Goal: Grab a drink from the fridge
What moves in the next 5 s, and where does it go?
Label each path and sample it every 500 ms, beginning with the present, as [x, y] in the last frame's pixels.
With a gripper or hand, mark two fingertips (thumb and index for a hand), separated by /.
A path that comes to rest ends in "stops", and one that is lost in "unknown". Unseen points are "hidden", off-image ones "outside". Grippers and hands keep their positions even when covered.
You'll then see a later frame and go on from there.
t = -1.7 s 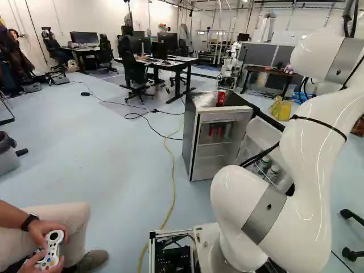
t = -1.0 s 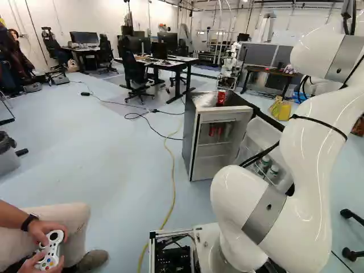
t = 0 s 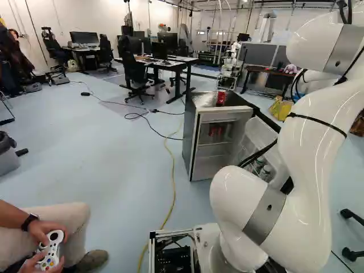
black mini fridge door: [266, 159] [263, 160] [259, 162] [254, 163] [248, 163] [242, 163] [237, 162] [233, 161] [230, 159] [228, 158] [227, 156]
hand on the right: [45, 252]/[63, 257] [45, 254]/[63, 258] [45, 256]/[63, 259] [45, 257]/[62, 261] [44, 259]/[61, 263] [44, 260]/[59, 266] [47, 258]/[61, 264] [49, 257]/[63, 262] stops
robot's right gripper: [286, 135]/[315, 147] [281, 136]/[310, 147] [276, 136]/[304, 148] [269, 137]/[298, 148] [263, 137]/[291, 148] [256, 138]/[284, 148] [249, 139]/[277, 148] [242, 139]/[270, 148] [234, 138]/[262, 144] [229, 135]/[255, 141] [223, 133]/[249, 137]

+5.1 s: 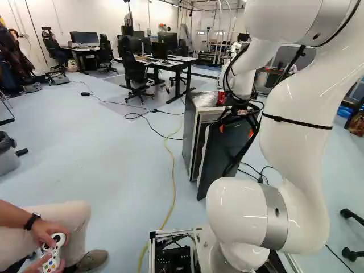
black mini fridge door: [226, 156] [226, 154] [225, 152] [224, 150] [224, 148] [224, 147] stops
hand on the left: [54, 246]/[68, 242] [54, 246]/[68, 242] [54, 246]/[68, 242] [54, 245]/[68, 242] [53, 246]/[68, 242] [52, 246]/[68, 242] [51, 246]/[67, 242] [52, 246]/[67, 242] [51, 246]/[67, 242] [48, 247]/[67, 242] [46, 248]/[66, 243]
robot's right gripper: [222, 132]/[248, 137] [219, 130]/[243, 134] [216, 128]/[240, 131] [214, 126]/[237, 128] [212, 124]/[234, 126] [211, 123]/[234, 126] [211, 123]/[233, 126] [210, 125]/[232, 127] [210, 123]/[231, 126] [210, 123]/[231, 126] [210, 126]/[232, 129]

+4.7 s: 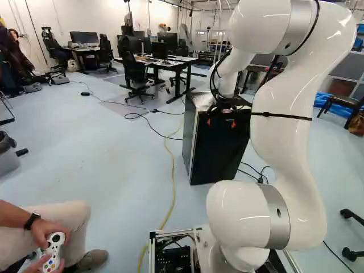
robot's right gripper: [210, 125]/[231, 127] [209, 126]/[231, 129] [208, 121]/[229, 125] [206, 114]/[228, 119] [207, 105]/[229, 110] [208, 93]/[229, 98] [211, 90]/[231, 94] [210, 92]/[229, 95] [207, 94]/[226, 96] stops

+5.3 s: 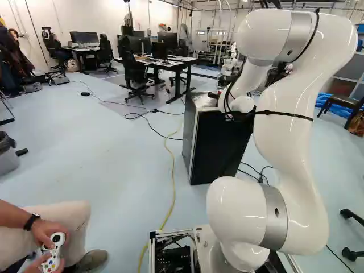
red soda can: [221, 97] [221, 97] [221, 97] [221, 97] [221, 97] [220, 97] [220, 96] [220, 94] [220, 92] [215, 94] [210, 96]
white game controller: [52, 253] [52, 253] [52, 253] [52, 253] [52, 254] [52, 254] [50, 260] [48, 266] [45, 272] [32, 272] [19, 272]
hand on the left: [53, 247]/[68, 243] [57, 237]/[67, 243] [49, 246]/[67, 242] [58, 240]/[67, 242] [57, 241]/[67, 243] [55, 243]/[67, 243] [54, 250]/[65, 248] [52, 258]/[63, 255] [49, 267]/[61, 261] [33, 269]/[48, 265] [16, 271]/[35, 270]
robot's right gripper: [210, 94]/[227, 95] [210, 94]/[227, 94] [210, 94]/[228, 94] [212, 94]/[229, 94] [212, 93]/[229, 95] [216, 93]/[223, 94] [217, 89]/[223, 90] [217, 87]/[224, 87] [216, 87]/[223, 87] [213, 88]/[220, 88] [207, 90]/[215, 91]

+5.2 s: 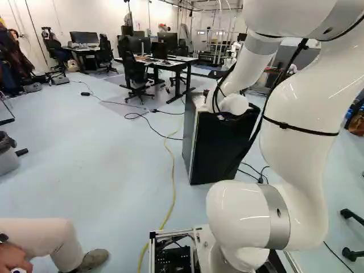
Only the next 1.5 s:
white game controller: [14, 272] [15, 263] [18, 261] [16, 267]
hand on the left: [10, 272]/[30, 271] [20, 266]/[31, 262] outside outside
robot's right gripper: [205, 92]/[212, 93] [199, 101]/[207, 101] [196, 110]/[205, 110] unknown

